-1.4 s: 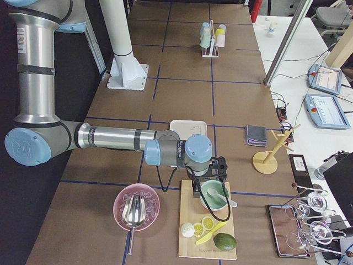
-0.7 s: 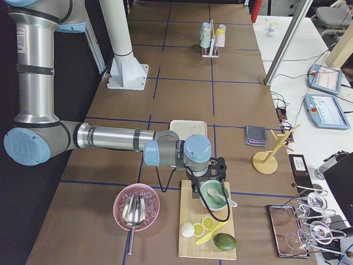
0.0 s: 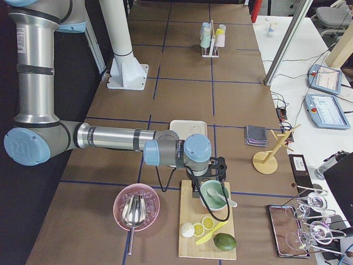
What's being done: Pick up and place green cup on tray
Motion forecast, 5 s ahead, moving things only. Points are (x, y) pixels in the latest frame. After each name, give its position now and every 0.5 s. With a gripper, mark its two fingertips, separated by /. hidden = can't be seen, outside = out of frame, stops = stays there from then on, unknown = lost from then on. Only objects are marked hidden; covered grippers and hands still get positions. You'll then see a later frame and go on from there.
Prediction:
robot's right gripper: (197, 172)/(197, 192) (202, 167)/(203, 187) (202, 159)/(202, 177) (201, 148)/(200, 165) (193, 149)/(191, 165) (189, 156)/(188, 172) (188, 156)/(186, 171) (187, 159)/(185, 172) (186, 162)/(184, 173) (185, 167)/(185, 168) (187, 159)/(187, 160)

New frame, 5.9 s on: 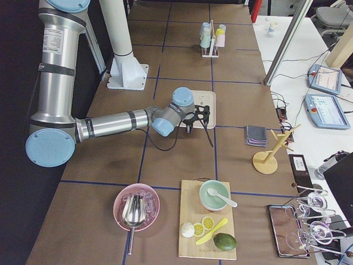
cream rectangular tray: (197, 109) (199, 77) (195, 73) (191, 74) (190, 76) (189, 78) stops
robot's left gripper: outside outside outside outside outside outside outside outside outside/(199, 6) (203, 11)/(193, 17) (203, 26)/(194, 27)
robot's right gripper: (194, 117)/(194, 118) (193, 92)/(192, 93) (186, 87)/(186, 87) (185, 89)/(185, 90) (186, 87)/(186, 92) (195, 82)/(192, 94) (204, 86)/(202, 98) (209, 101)/(210, 113) (209, 117)/(212, 129) stops

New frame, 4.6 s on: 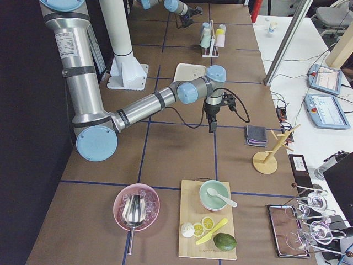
robot's left gripper: (202, 16)/(192, 21) (204, 28)/(195, 28) (205, 34)/(197, 31) (206, 39)/(199, 34) (208, 41)/(201, 37) (210, 41)/(203, 36) (211, 41)/(204, 37) (211, 42)/(205, 38) (211, 41)/(206, 38) stops

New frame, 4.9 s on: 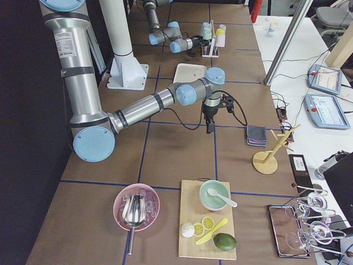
green cup: (207, 35) (207, 33) (207, 32) (207, 27) (208, 21) (208, 15) (204, 15) (199, 17) (196, 23) (197, 30) (199, 40)
robot's left gripper: (211, 39)/(206, 36) (211, 38)/(206, 35) (211, 36)/(206, 32) (211, 34)/(206, 31) (213, 27)/(207, 24) (213, 17)/(208, 15) (210, 11)/(204, 12) (204, 15)/(197, 20) (201, 21)/(194, 28) (202, 28)/(196, 35) (205, 38)/(199, 44)

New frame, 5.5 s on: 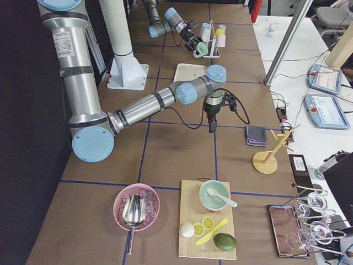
green cup: (200, 50) (200, 54) (199, 59) (198, 63) (196, 65) (194, 68) (194, 69) (194, 70) (195, 74) stops
robot's left gripper: (205, 49)/(200, 54) (205, 58)/(199, 61) (204, 61)/(199, 64) (201, 63)/(195, 66) (200, 66)/(195, 69) (199, 68)/(193, 71) (198, 69)/(193, 72) (198, 68)/(192, 72) (198, 68)/(191, 72) (198, 67)/(191, 71) (199, 57)/(191, 63)

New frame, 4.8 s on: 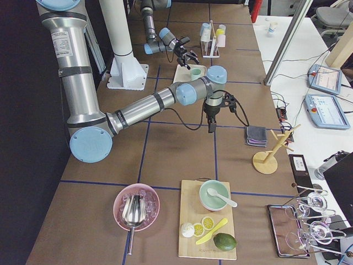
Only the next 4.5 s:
robot's left gripper: (199, 63)/(191, 68) (202, 47)/(193, 54) (214, 29)/(206, 35) (221, 10)/(215, 14) outside outside outside outside outside outside
robot's right gripper: (208, 118)/(210, 132) (209, 118)/(212, 131) (212, 116)/(214, 130) (214, 116)/(216, 131) (215, 116)/(216, 132) (216, 117)/(217, 132) (219, 118)/(219, 134) (220, 120)/(220, 136) (222, 131)/(223, 149) (215, 148)/(216, 167)

